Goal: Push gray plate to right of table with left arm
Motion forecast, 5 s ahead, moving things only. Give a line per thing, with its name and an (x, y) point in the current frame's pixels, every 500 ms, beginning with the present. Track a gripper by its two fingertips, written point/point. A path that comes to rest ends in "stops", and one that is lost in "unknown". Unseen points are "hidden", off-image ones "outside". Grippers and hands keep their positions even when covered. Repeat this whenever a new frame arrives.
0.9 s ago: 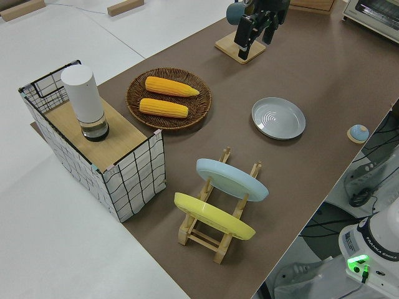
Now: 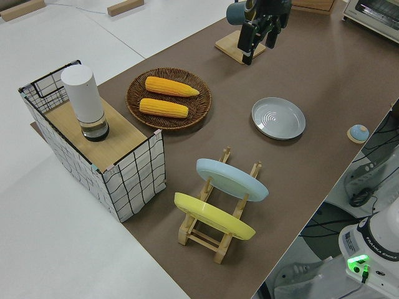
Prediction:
gray plate: (279, 118) (279, 118) (279, 118) (279, 118) (279, 118) (279, 118) (279, 118) (279, 118) (282, 115) (288, 108) (302, 96)
black robot gripper: (247, 64)/(270, 48) (251, 75)/(273, 58) (254, 88)/(275, 71) (257, 106)/(276, 89) (260, 124)/(278, 107) (262, 135)/(279, 118) (262, 137)/(279, 120) (264, 137)/(276, 124) (269, 131)/(272, 128) (277, 125)/(280, 121) (291, 112)/(294, 108)

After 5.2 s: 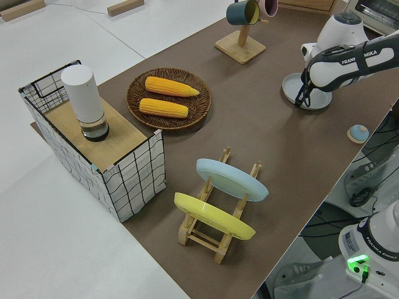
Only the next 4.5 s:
gray plate: (307, 91) (318, 81) (328, 70) (333, 65) (335, 64) stops
black robot gripper: (297, 107)/(299, 103) (309, 96)/(311, 93) (321, 85)/(323, 83) (325, 81)/(330, 75) (322, 80)/(334, 70) (319, 80)/(337, 65) (307, 72)/(325, 55) (292, 68)/(310, 51) (275, 65)/(295, 49) (259, 62)/(280, 47)

